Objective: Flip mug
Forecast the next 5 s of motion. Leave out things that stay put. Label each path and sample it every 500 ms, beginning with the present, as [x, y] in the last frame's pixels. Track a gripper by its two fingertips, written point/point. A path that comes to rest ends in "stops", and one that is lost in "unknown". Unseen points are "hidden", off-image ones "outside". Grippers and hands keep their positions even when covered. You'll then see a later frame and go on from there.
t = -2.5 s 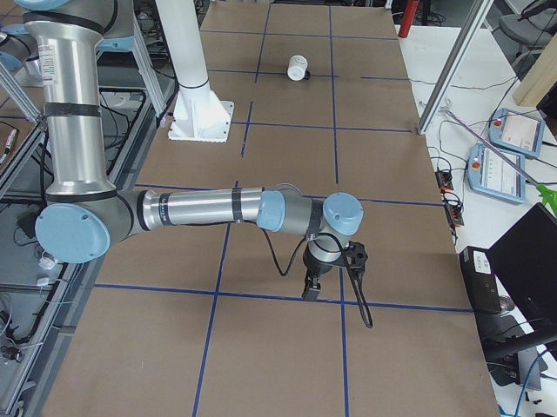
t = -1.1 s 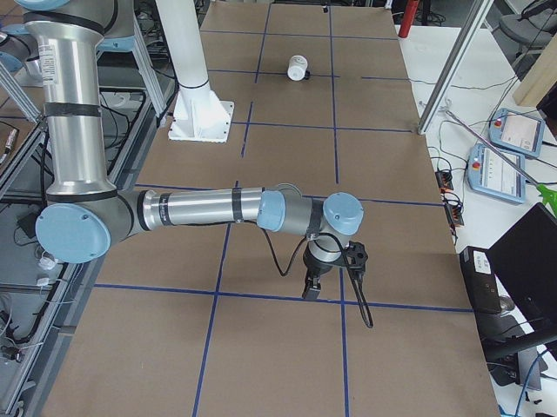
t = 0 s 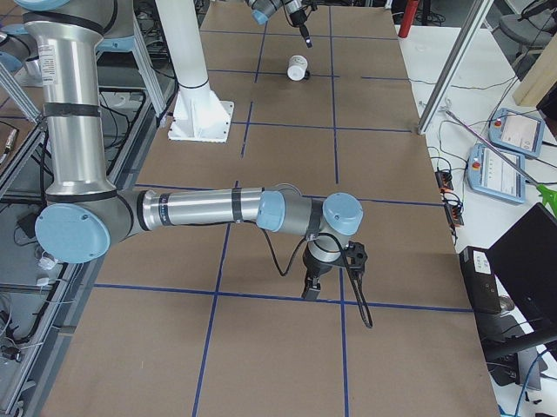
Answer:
white mug with black handle: [298, 68] [298, 68] [298, 68] [296, 69] [296, 70] [304, 72] [312, 74] [313, 82] [307, 96] [301, 110] [298, 118]
left gripper: [311, 46]/[309, 47] [308, 48]/[307, 50] [306, 55]/[304, 58] [299, 60]/[298, 63] [294, 65]/[293, 66] [304, 67]/[302, 68] [313, 70]/[312, 69] [316, 79]/[314, 77] [311, 95]/[309, 93] [306, 112]/[304, 109] [310, 100]/[308, 97]

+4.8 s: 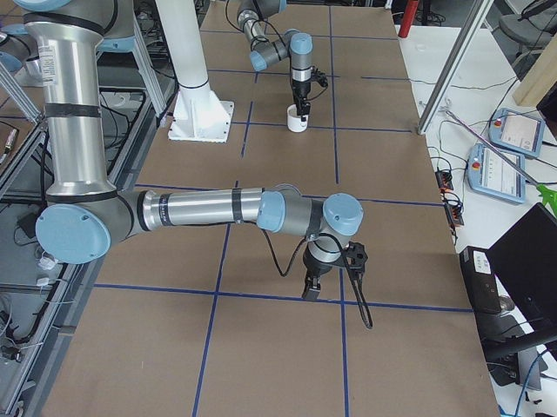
left gripper: [304, 121]/[301, 118] [318, 75]/[317, 72] [327, 45]/[327, 43] outside outside outside outside outside outside outside outside

